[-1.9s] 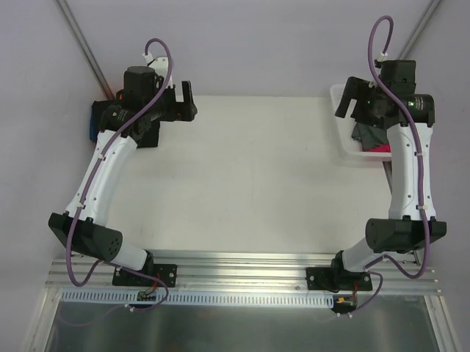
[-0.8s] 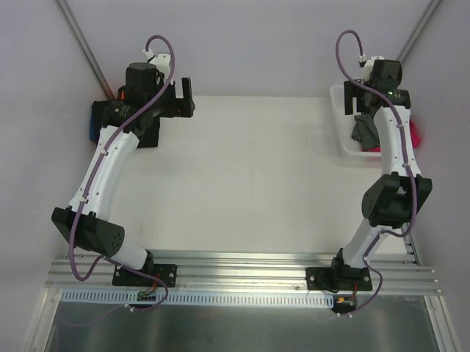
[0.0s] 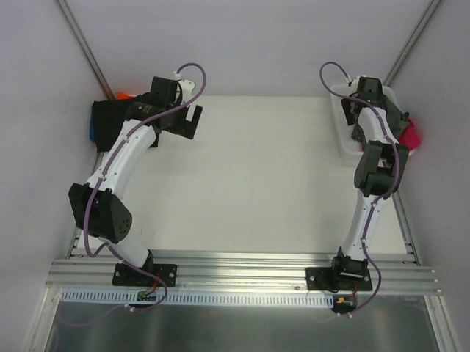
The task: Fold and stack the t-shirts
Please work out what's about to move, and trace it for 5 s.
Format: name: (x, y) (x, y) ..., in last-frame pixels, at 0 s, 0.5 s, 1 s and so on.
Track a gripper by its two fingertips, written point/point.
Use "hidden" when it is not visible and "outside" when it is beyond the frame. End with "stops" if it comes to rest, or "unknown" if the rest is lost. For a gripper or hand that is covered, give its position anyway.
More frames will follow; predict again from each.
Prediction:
dark grey t-shirt: (379, 123) (379, 123) (379, 123) (379, 123) (379, 120) (286, 92) (269, 146) (234, 161) (219, 176) (238, 195) (246, 198)
robot's left gripper: (167, 123)/(193, 132) (183, 120)/(207, 132) (188, 118)/(212, 131) (190, 121)/(214, 133) (191, 120)/(215, 132) (129, 100)/(157, 98) (90, 91)/(122, 82) (79, 96)/(114, 87) (73, 113)/(109, 103) (76, 113)/(112, 103) (96, 132)/(129, 124)
robot's right gripper: (358, 121)/(381, 113) (363, 123)/(383, 118) (357, 131)/(372, 127) (370, 126)/(370, 126) (367, 113)/(367, 113) (279, 65)/(279, 65) (280, 90)/(280, 90) (234, 117)/(234, 117) (210, 110)/(210, 110) (262, 161)/(270, 157) (246, 169)/(262, 159)

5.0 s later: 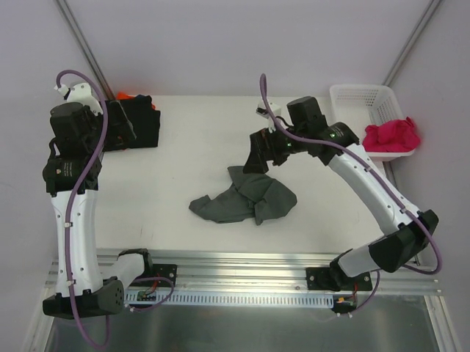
dark grey t-shirt: (247, 198) (247, 198) (247, 198) (247, 198) (247, 198) (247, 198) (247, 198) (247, 197) (263, 199) (267, 200) (267, 200)
robot's left gripper: (97, 132)/(129, 124) (101, 134)/(133, 126) (100, 137)/(131, 128) (101, 137)/(132, 127) (102, 138)/(133, 128) (107, 140)/(136, 130) (104, 142)/(134, 131) (108, 143)/(137, 132) (118, 148)/(145, 137) (119, 150)/(146, 139) (116, 153)/(143, 141)
robot's right gripper: (244, 170)/(260, 160) (251, 198)/(266, 193) (252, 191)/(265, 183) (256, 205)/(268, 195) (265, 198)/(265, 198) (245, 202)/(255, 188) (249, 210)/(256, 197) (275, 205)/(275, 205) (320, 198)/(320, 198) (301, 180)/(314, 169) (262, 185)/(268, 178)

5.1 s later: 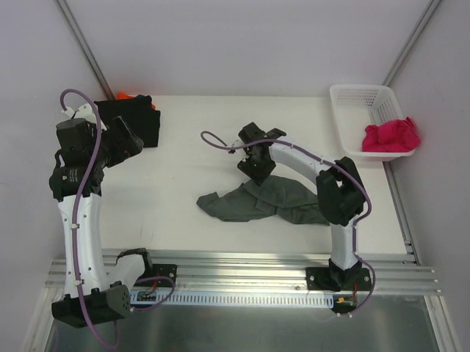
dark grey t-shirt: (267, 200) (267, 200) (267, 200) (267, 200) (268, 200) (271, 194) (283, 170) (288, 157) (287, 165) stops
robot's left gripper: (114, 153)/(141, 141) (111, 155)/(138, 142) (112, 155)/(139, 142) (113, 154)/(140, 141) (115, 154)/(141, 141) (126, 158)/(150, 146) (166, 153)/(188, 148) (179, 152)/(203, 151) (209, 155)/(226, 155) (234, 174)/(249, 173) (234, 168)/(248, 168)
robot's right gripper: (259, 184)/(265, 177) (243, 189)/(249, 182) (241, 191)/(246, 183) (243, 190)/(247, 182) (246, 184)/(247, 184) (267, 147)/(267, 147) (305, 106)/(305, 106) (321, 80)/(321, 80) (324, 107)/(324, 107) (332, 109)/(332, 109) (332, 109)/(332, 109)

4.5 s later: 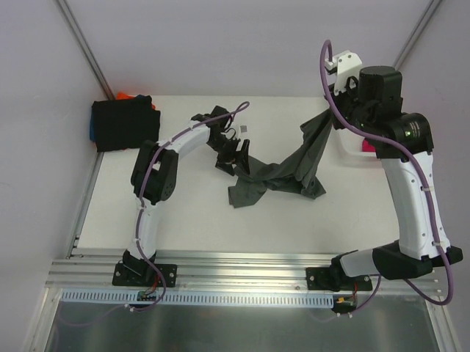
dark grey t-shirt: (288, 165) (288, 165) (289, 165) (286, 165) (284, 164) (275, 155) (277, 147) (271, 165) (254, 188) (247, 175) (280, 156)
robot's left gripper: (234, 174)/(249, 173) (234, 168)/(248, 168) (236, 169)/(244, 169) (238, 169)/(240, 169) (227, 158)/(228, 158) (210, 124)/(211, 124) (164, 104)/(165, 104) (137, 144)/(138, 145) (109, 135)/(111, 135) (131, 106)/(132, 107) (114, 125)/(115, 126)
robot's right gripper: (332, 109)/(332, 109) (332, 109)/(332, 109) (331, 109)/(331, 109) (330, 109)/(330, 109) (333, 107)/(333, 107) (347, 95)/(347, 95) (379, 107)/(379, 107) (404, 151)/(404, 151) (437, 166)/(437, 166) (388, 111)/(388, 111) (421, 143)/(421, 143)

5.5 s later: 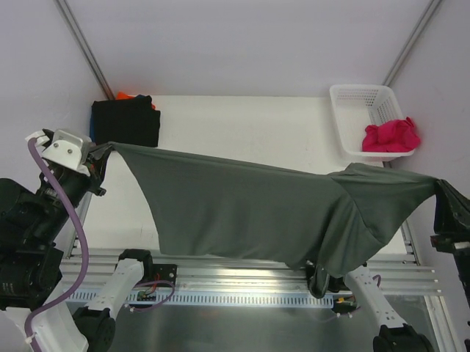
dark grey t-shirt: (275, 213) (258, 197) (245, 182) (245, 175) (245, 182) (245, 184) stops
robot's left gripper: (108, 141)/(110, 141) (151, 134)/(152, 134) (166, 119)/(167, 120) (167, 123)/(168, 123) (167, 131)/(167, 132) (169, 132)/(169, 132) (171, 136)/(171, 136) (168, 148)/(176, 150) (170, 122)/(178, 123) (177, 131)/(184, 131) (178, 142)/(185, 143)
robot's right gripper: (440, 175)/(440, 175) (348, 127)/(348, 127) (318, 112)/(318, 112) (315, 120)/(315, 120) (309, 134)/(309, 134) (308, 144)/(308, 144) (304, 146)/(304, 146) (297, 157)/(298, 156) (295, 163)/(304, 160) (287, 156)/(295, 154) (281, 149)/(288, 148)

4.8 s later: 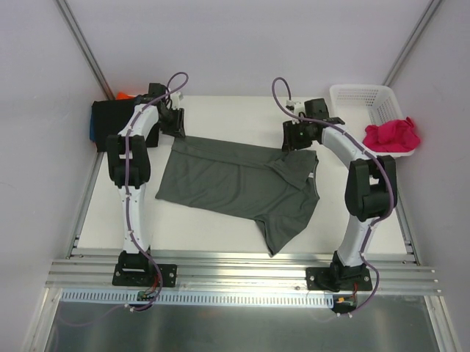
robot's left gripper: (178, 136)/(185, 136) (175, 146)/(181, 146) (174, 140)/(180, 140) (178, 133)/(184, 133) (179, 134)/(185, 133) (182, 136)/(187, 136) (182, 131)/(188, 130) (191, 134)/(197, 133) (192, 144)/(197, 143) (193, 136)/(198, 135) (199, 135)/(205, 135)
robot's right gripper: (283, 149)/(291, 148) (278, 147)/(286, 146) (273, 147)/(281, 146) (272, 150)/(280, 149) (276, 177)/(282, 177) (264, 183)/(271, 182) (267, 189)/(275, 187) (273, 171)/(281, 170) (271, 172)/(279, 171) (243, 178)/(251, 176) (276, 175)/(285, 176)

